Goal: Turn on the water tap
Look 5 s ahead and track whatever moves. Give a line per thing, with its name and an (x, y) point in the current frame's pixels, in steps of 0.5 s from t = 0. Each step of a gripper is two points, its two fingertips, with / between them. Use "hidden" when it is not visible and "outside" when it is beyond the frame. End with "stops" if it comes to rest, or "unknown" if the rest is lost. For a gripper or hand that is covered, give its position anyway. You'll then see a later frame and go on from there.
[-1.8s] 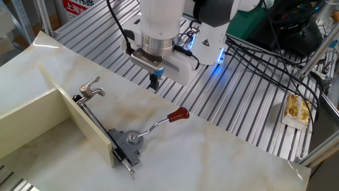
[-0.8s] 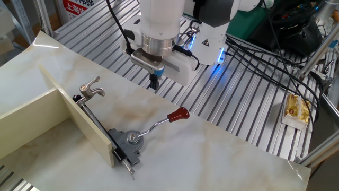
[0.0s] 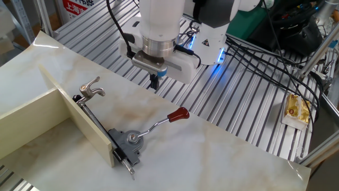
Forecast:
gripper: (155, 87)/(155, 87) (155, 88)/(155, 88) (150, 88)/(150, 88) (149, 89)/(149, 89) (147, 89)/(147, 89) (144, 88)/(144, 88) (141, 88)/(141, 88) (136, 88)/(136, 88) (127, 90)/(127, 90) (122, 95)/(122, 95) (122, 102)/(122, 102)

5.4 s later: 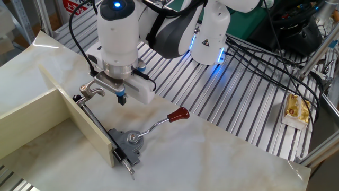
gripper: (122, 103)/(122, 103) (123, 103)/(123, 103) (125, 104)/(125, 104) (125, 104)/(125, 104) (122, 101)/(122, 101) (121, 101)/(121, 101) (120, 101)/(120, 101) (117, 101)/(117, 101) (116, 101)/(116, 101) (106, 93)/(106, 93) (106, 90)/(106, 90)

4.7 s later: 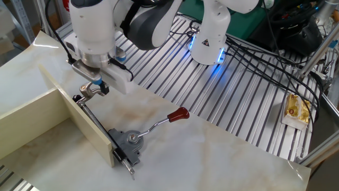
gripper: (106, 93)/(106, 93) (106, 86)/(106, 86) (104, 84)/(104, 84) (103, 83)/(103, 83) (102, 82)/(102, 82) (99, 82)/(99, 82) (97, 82)/(97, 82) (96, 81)/(96, 81) (93, 80)/(93, 80) (91, 80)/(91, 80) (90, 80)/(90, 80)

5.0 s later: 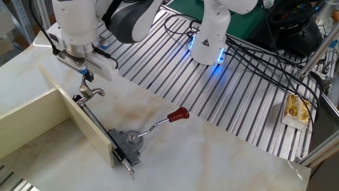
gripper: (90, 80)/(90, 80) (90, 80)/(90, 80) (89, 80)/(89, 80) (88, 80)/(88, 80) (87, 80)/(87, 80) (86, 74)/(86, 74) (86, 75)/(86, 75) (85, 76)/(85, 76) (83, 77)/(83, 77) stops

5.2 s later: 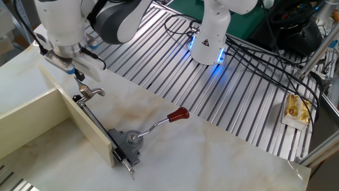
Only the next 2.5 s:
gripper: (81, 79)/(81, 79) (81, 80)/(81, 80) (81, 80)/(81, 80) (84, 79)/(84, 79) (87, 76)/(87, 76) (96, 67)/(96, 67)

